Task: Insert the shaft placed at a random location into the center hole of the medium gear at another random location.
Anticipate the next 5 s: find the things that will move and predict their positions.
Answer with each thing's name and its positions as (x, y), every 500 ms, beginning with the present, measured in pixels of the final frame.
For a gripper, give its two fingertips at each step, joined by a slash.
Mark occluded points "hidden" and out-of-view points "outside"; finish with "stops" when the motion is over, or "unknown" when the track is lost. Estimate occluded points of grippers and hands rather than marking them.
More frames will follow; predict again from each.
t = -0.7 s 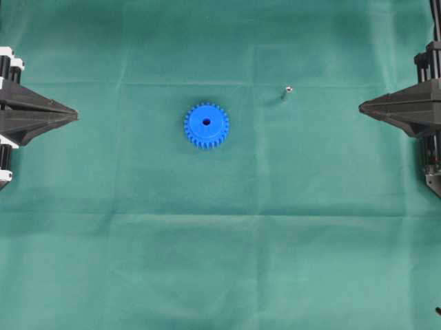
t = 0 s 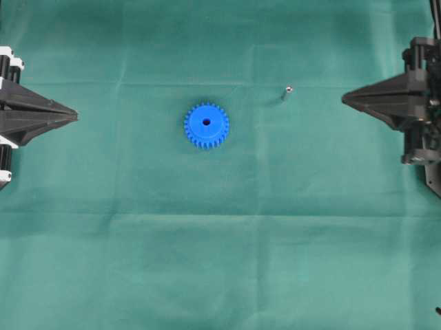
small metal shaft: (287, 93) (287, 93) (287, 93) (287, 93) (287, 93) (287, 90) (289, 84) (278, 84) (232, 98) (208, 110) (206, 115)
right gripper: (342, 97)/(342, 101) (316, 81)/(310, 100) (295, 69)/(284, 99) (290, 75)/(283, 96) (286, 81)/(281, 93) (284, 82)/(281, 89) (287, 75)/(284, 82) (275, 75)/(272, 82) (229, 90)/(226, 98) (204, 101)/(202, 108) (200, 107)/(198, 114)

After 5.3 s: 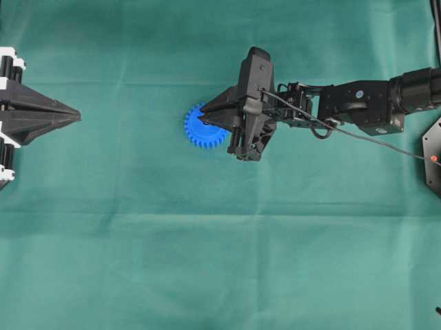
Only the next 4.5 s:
right gripper: (200, 110)/(198, 118) (199, 114)/(197, 122) (200, 112)/(196, 128) (201, 109)/(195, 134) (200, 102)/(193, 134) (209, 91)/(202, 125) (237, 84)/(231, 120) (272, 83)/(267, 121) (307, 82)/(303, 121) (327, 82)/(322, 121)

